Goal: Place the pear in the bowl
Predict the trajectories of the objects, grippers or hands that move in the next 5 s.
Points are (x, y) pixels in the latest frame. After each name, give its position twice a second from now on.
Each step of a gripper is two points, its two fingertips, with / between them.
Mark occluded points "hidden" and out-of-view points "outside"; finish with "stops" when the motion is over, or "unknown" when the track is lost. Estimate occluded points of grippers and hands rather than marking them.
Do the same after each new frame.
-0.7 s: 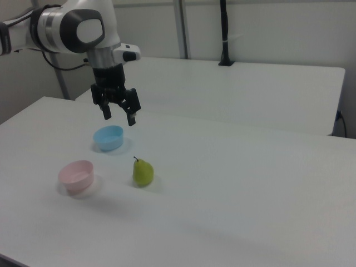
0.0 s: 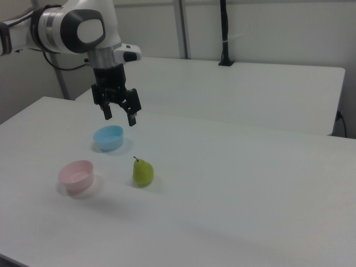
green pear: (143, 172) (143, 172) (143, 172) (143, 173) (144, 173) (138, 157) (130, 138) (118, 127) (95, 145) (77, 160) (77, 166)
gripper: (133, 125)/(111, 119) (143, 129)/(121, 123) (160, 153)/(138, 149) (152, 167)/(130, 165) (153, 175)/(134, 174) (153, 168)/(137, 168) (153, 131)/(136, 129) (122, 127)/(105, 126) (87, 137)/(71, 137) (85, 166)/(69, 167) (88, 164)/(66, 166)

